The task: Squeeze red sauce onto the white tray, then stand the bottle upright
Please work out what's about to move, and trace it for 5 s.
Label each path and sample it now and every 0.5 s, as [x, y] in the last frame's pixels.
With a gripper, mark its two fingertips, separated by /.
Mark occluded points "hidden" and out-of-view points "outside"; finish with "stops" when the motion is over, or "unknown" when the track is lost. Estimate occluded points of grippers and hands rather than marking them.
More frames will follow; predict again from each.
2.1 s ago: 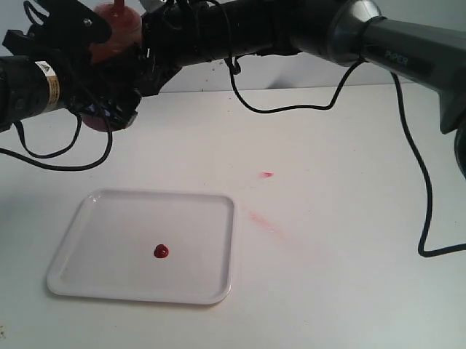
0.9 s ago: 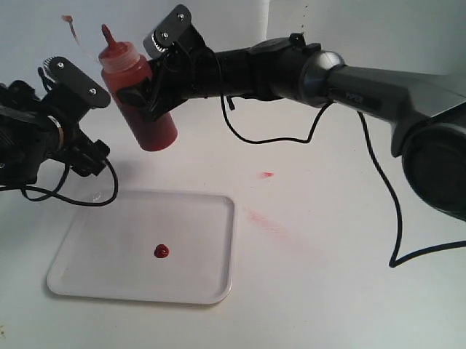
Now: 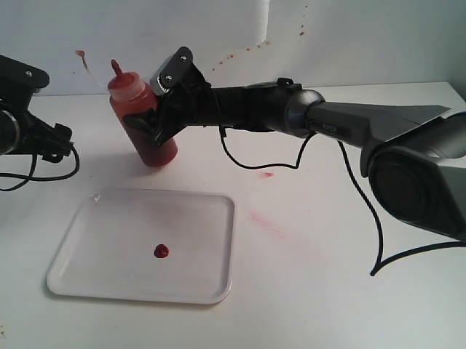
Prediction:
red sauce squeeze bottle: [142, 119] [139, 127] [141, 132] stops
robot's left gripper: outside/[58, 138] outside/[63, 138] outside/[63, 138] outside/[58, 135] outside/[49, 107] outside/[54, 50] [26, 14]/[94, 61] [67, 43]/[92, 65] [55, 61]/[55, 61] outside outside
robot's right gripper: [125, 119]/[144, 95] [121, 125]/[142, 104] [102, 114]/[136, 80] [78, 58]/[100, 18] [120, 45]/[120, 45] outside outside outside outside outside outside

